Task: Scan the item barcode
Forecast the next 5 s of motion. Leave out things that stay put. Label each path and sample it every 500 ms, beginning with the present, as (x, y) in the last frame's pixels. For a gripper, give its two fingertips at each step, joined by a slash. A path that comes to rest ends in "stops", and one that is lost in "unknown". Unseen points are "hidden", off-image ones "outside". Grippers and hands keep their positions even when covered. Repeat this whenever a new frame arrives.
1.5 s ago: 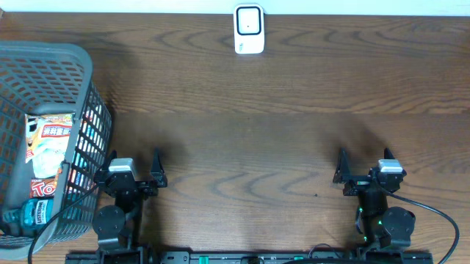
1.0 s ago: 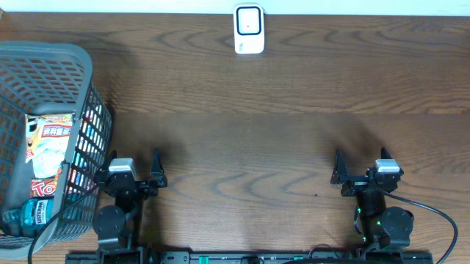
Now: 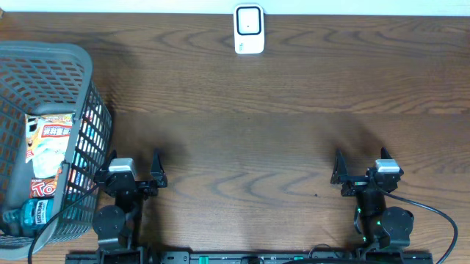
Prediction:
robot's left gripper: (116, 151)/(155, 149) (116, 151)/(155, 149) (116, 151)/(155, 149) (116, 151)/(155, 149) (125, 149)/(163, 151) (132, 141)/(170, 148) (115, 114)/(156, 114) (116, 101)/(154, 90) (16, 128)/(36, 85) (36, 159)/(41, 122) (54, 165)/(58, 131)

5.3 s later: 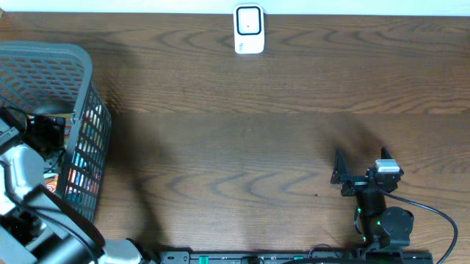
yellow and white snack bag: (53, 144) (53, 144) (38, 111) (51, 132) (57, 142) (57, 142) (57, 142) (57, 141) (57, 140) (50, 129) (34, 124)
robot's left gripper: (57, 156)/(60, 124) (62, 132)/(62, 128) (33, 112)/(34, 108) (41, 152)/(42, 145) (48, 169)/(54, 139) (59, 154)/(63, 128) (57, 149)/(61, 124) (56, 139)/(61, 114) (67, 133)/(71, 118) (63, 126)/(63, 125) (14, 117)/(14, 115)

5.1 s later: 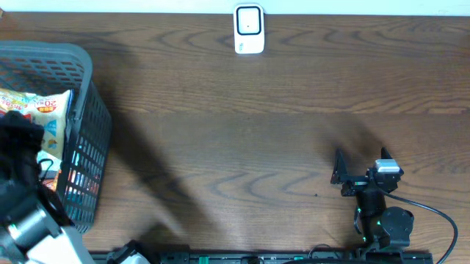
yellow and white snack bag: (31, 124) (82, 98) (162, 107) (181, 125) (210, 129) (215, 141) stops
robot's left gripper: (12, 116)/(12, 114) (76, 89)/(77, 88) (163, 108)/(163, 108) (186, 140)/(187, 139) (212, 130)/(214, 129) (209, 141)/(229, 138) (201, 137)/(235, 131) (89, 116)/(126, 92) (36, 174)/(50, 133) (60, 200)/(70, 167) (57, 198)/(67, 166)

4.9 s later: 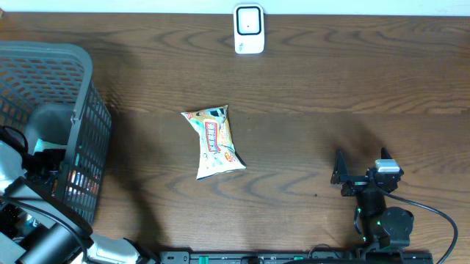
small orange tissue pack: (68, 177) (68, 177) (68, 177) (48, 156) (93, 128) (170, 102) (192, 123) (210, 139) (232, 118) hidden hidden
robot's left gripper: (59, 199)/(69, 167) (56, 193)/(62, 173) (59, 187)/(61, 179) (30, 164)/(32, 155) (36, 133)/(37, 123) (155, 99)/(160, 92) (195, 113)/(201, 108) (201, 131)/(203, 130) (232, 102)/(235, 101) (239, 118)/(267, 112) (115, 95)/(153, 71)

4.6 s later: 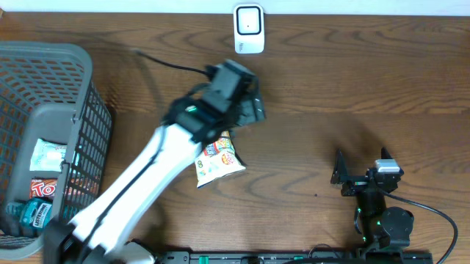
light teal wipes packet: (54, 156) (54, 156) (54, 156) (54, 156) (54, 156) (51, 154) (22, 133) (140, 116) (258, 114) (266, 140) (266, 143)
robot's left gripper: (229, 111)/(260, 104) (70, 107)/(106, 75) (10, 173)/(19, 128) (50, 169)/(57, 134) (62, 174)/(67, 141) (63, 164)/(66, 151) (16, 137)/(19, 120) (141, 96)/(151, 86) (259, 124)/(272, 121) (251, 147)/(284, 141) (237, 130)/(275, 124)

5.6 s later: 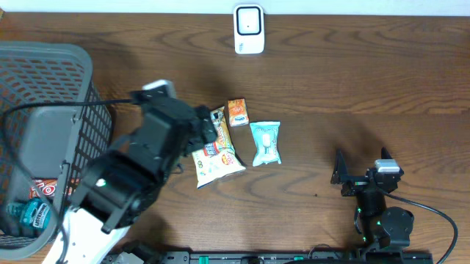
red Top snack bar: (63, 188) (63, 188) (63, 188) (63, 188) (63, 188) (63, 188) hidden hidden (48, 136) (82, 107) (184, 95)
grey plastic basket: (47, 143) (47, 143) (47, 143) (47, 143) (47, 143) (47, 143) (47, 143) (51, 144) (55, 145) (60, 146) (62, 146)
teal Listerine bottle: (33, 214) (33, 214) hidden (33, 214) hidden hidden hidden hidden hidden hidden (52, 215)
robot's left gripper: (168, 125)/(209, 111) (91, 137)/(126, 107) (50, 160)/(71, 118) (32, 201)/(39, 159) (67, 207)/(74, 172) (73, 197)/(76, 184) (83, 188)/(83, 186) (86, 187)/(87, 185) (76, 160)/(77, 158) (82, 106)/(82, 105) (190, 101)/(191, 102)

